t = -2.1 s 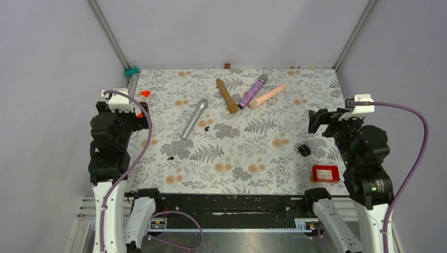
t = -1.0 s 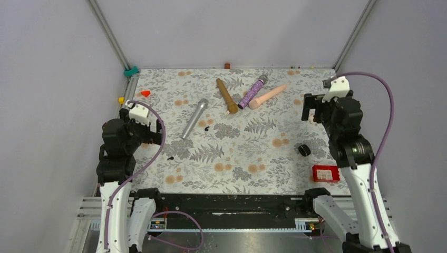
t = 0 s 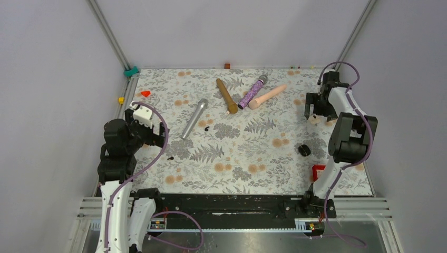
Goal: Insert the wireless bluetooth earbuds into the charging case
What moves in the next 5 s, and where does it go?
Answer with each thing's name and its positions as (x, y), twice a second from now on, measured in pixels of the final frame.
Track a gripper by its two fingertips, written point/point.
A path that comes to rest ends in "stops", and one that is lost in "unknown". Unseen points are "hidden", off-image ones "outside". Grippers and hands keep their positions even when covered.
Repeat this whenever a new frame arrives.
robot's right gripper: (308, 118)/(327, 120) (308, 117)/(322, 118) (309, 118)/(320, 119) (308, 121)/(322, 121) (310, 119)/(322, 118) (306, 124)/(322, 124) (301, 117)/(318, 124) (303, 117)/(318, 128) (305, 115)/(318, 126) (308, 111)/(319, 120) (308, 114)/(318, 121)

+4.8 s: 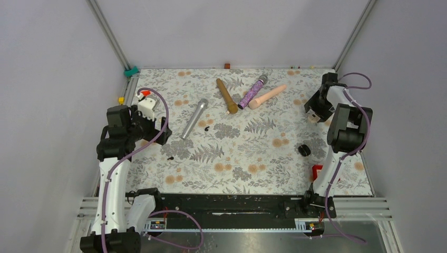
peach earbud charging case: (314, 117) (314, 117) (314, 117) (314, 117) (314, 117) (312, 118) (307, 123) (307, 124) (307, 123) (300, 121) (293, 121)
robot's right gripper: (307, 113)/(318, 121) (306, 114)/(316, 120) (307, 98)/(318, 105) (311, 110)/(311, 110) (321, 111)/(321, 111) (318, 115)/(318, 115) (298, 122)/(298, 122) (295, 109)/(310, 111) (298, 122)/(313, 126) (294, 122)/(305, 124) (287, 124)/(299, 125)

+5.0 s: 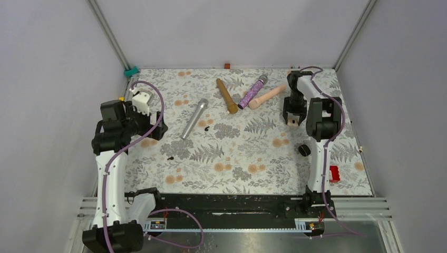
peach earbud charging case: (293, 121) (270, 127) (249, 135) (244, 137) (244, 137) (241, 140) (239, 141) (236, 140) stops
robot's left gripper: (148, 120)/(167, 127) (146, 120)/(167, 128) (147, 122)/(167, 130) (146, 121)/(167, 131) (146, 121)/(167, 130) (146, 121)/(167, 130) (145, 121)/(166, 130) (145, 121)/(166, 130) (148, 121)/(168, 130) (176, 119)/(190, 130) (201, 119)/(211, 127)
robot's right gripper: (287, 124)/(298, 125) (264, 129)/(275, 128) (244, 140)/(256, 137) (236, 139)/(250, 135) (239, 132)/(251, 128) (235, 138)/(245, 136) (237, 142)/(244, 141) (238, 141)/(241, 141) (237, 139)/(240, 139) stops

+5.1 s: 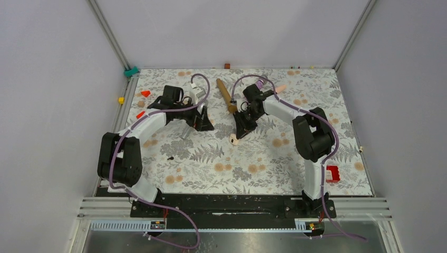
peach earbud charging case: (235, 139) (239, 140) (240, 142) (239, 142) hidden hidden hidden (238, 140) (238, 141) (241, 142) (247, 144)
robot's left gripper: (205, 120)/(214, 128) (212, 124)/(220, 131) (197, 114)/(206, 124) (196, 117)/(205, 126) (195, 115)/(205, 125) (194, 115)/(204, 125) (193, 115)/(204, 125) (191, 113)/(201, 124) stops
robot's right gripper: (237, 138)/(239, 138) (236, 137)/(243, 135) (239, 130)/(250, 125) (237, 141)/(248, 138) (235, 149)/(246, 148) (224, 151)/(235, 149) (229, 137)/(235, 125) (228, 139)/(234, 128) (232, 139)/(238, 127) (236, 137)/(241, 126) (242, 141)/(247, 129)

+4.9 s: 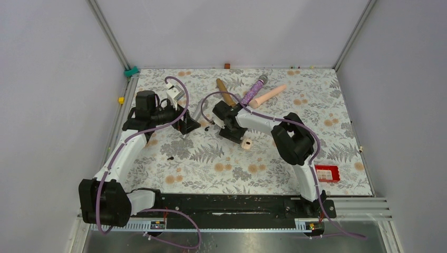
robot's left gripper: (189, 113)/(200, 124) (189, 112)/(200, 124) (189, 112)/(200, 124) (189, 112)/(200, 123) (188, 112)/(199, 123) (188, 112)/(199, 123) (195, 111)/(206, 120) (228, 102)/(238, 108) (239, 113)/(250, 118) (245, 116)/(252, 119) (249, 119)/(252, 120)
robot's right gripper: (241, 141)/(246, 129) (248, 139)/(254, 128) (254, 134)/(261, 122) (257, 149)/(258, 135) (251, 152)/(250, 138) (254, 151)/(253, 143) (250, 137)/(251, 127) (248, 122)/(253, 112) (248, 121)/(254, 111) (246, 123)/(251, 113) (245, 124)/(252, 113)

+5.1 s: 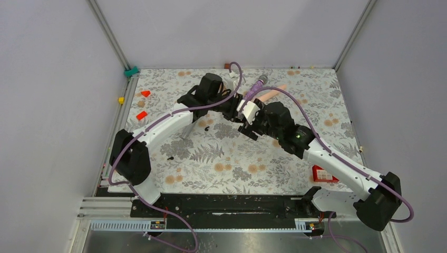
peach earbud charging case: hidden hidden (223, 134) (215, 146) (218, 145) (220, 145) (219, 144) (220, 141) (220, 136) (219, 131) (219, 130)
robot's left gripper: (248, 119)/(251, 121) (232, 117)/(233, 121) (225, 136)/(225, 141) (216, 145)/(216, 151) (221, 146)/(220, 151) (222, 146)/(221, 151) (222, 146)/(221, 153) (222, 139)/(221, 157) (221, 133)/(223, 149) (221, 134)/(222, 146) (221, 134)/(222, 143)
robot's right gripper: (244, 127)/(254, 110) (245, 140)/(253, 117) (234, 150)/(237, 131) (227, 152)/(227, 134) (221, 150)/(222, 136) (221, 151)/(221, 141) (221, 149)/(221, 144) (223, 145)/(224, 140) (224, 141)/(225, 137) (224, 133)/(225, 129) (222, 133)/(224, 130)

